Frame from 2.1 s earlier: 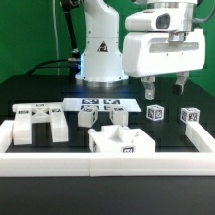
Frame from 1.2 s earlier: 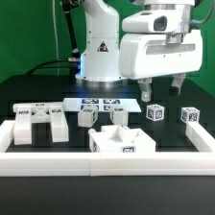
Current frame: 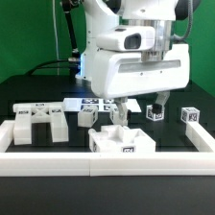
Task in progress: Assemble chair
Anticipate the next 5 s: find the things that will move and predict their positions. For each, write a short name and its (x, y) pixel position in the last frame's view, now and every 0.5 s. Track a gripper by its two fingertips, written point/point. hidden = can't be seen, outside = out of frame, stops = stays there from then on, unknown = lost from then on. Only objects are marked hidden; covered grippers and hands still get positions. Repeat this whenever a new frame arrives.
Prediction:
white chair seat: (122, 142) (122, 142) (122, 142) (122, 142) (124, 142) (125, 142) (131, 141) (151, 142) (164, 141) (169, 142) (167, 145)
gripper: (128, 118)/(154, 113) (123, 136)/(151, 129) (126, 143)/(153, 136) (126, 145)/(152, 138) (135, 142)/(143, 140) (138, 142)/(140, 141) (145, 141)/(146, 141) (171, 145)/(172, 145) (183, 142)/(185, 141) (189, 143)/(190, 143) (175, 145)/(189, 143)

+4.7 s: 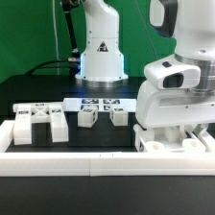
white chair seat: (170, 143) (165, 145) stops
gripper: (189, 143)/(190, 143) (163, 144)/(187, 142) (149, 118)/(181, 114) (117, 113)/(146, 108) (114, 115)/(143, 110) (108, 115)/(136, 112) (108, 115)/(136, 111) (106, 114)/(134, 110) (102, 118)/(130, 115) (109, 118)/(127, 116) (115, 118)/(127, 117)

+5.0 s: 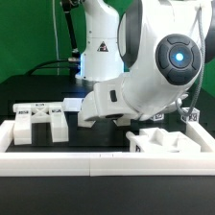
white chair leg: (121, 115) (124, 104) (127, 98) (131, 93) (134, 92) (143, 93) (158, 94) (165, 99) (170, 104) (178, 106) (184, 108)
gripper: (115, 118)/(127, 117) (120, 107)/(133, 105) (120, 106)/(133, 104) (126, 88)/(140, 87) (127, 89)/(142, 88) (138, 85)/(153, 84) (144, 86)/(159, 86) (165, 86)/(181, 85) (167, 95)/(183, 94) (167, 94)/(183, 94) (179, 96)/(195, 96)

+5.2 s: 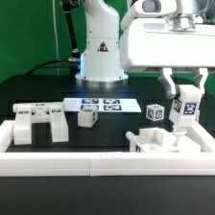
white chair leg: (185, 109) (192, 112) (194, 116) (193, 120) (192, 124) (192, 125) (189, 125) stops
gripper: (179, 97)/(194, 97) (184, 99)/(199, 99) (188, 103)/(203, 103) (187, 107)/(202, 106) (186, 112)/(201, 111) (186, 113)/(200, 112) (183, 113)/(197, 113) (180, 114)/(200, 114) (171, 113)/(203, 113) (168, 98)/(201, 100) (173, 104)/(204, 102)

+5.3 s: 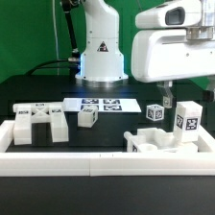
white chair seat: (162, 145) (162, 145) (162, 145) (162, 145) (164, 145) (169, 144) (175, 144) stops
white chair leg: (187, 125) (187, 125) (187, 125) (187, 125) (188, 125) (191, 126) (197, 126) (199, 126) stops
gripper: (173, 106)/(204, 102) (173, 110)/(205, 104) (172, 116)/(201, 110) (179, 114)/(194, 112) (179, 114)/(196, 112) (182, 113)/(200, 114) (192, 112)/(208, 115) (194, 112)/(208, 115) (192, 110)/(213, 116) (187, 109)/outside (185, 112)/outside

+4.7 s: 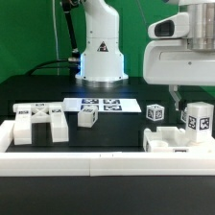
gripper: (186, 110)/outside (184, 113)/outside (189, 114)/outside (193, 113)/(211, 111) (192, 112)/(210, 113) (194, 112)/(209, 115) (193, 111)/(211, 115) (185, 110)/outside (182, 113)/outside (183, 115)/outside (184, 115)/outside

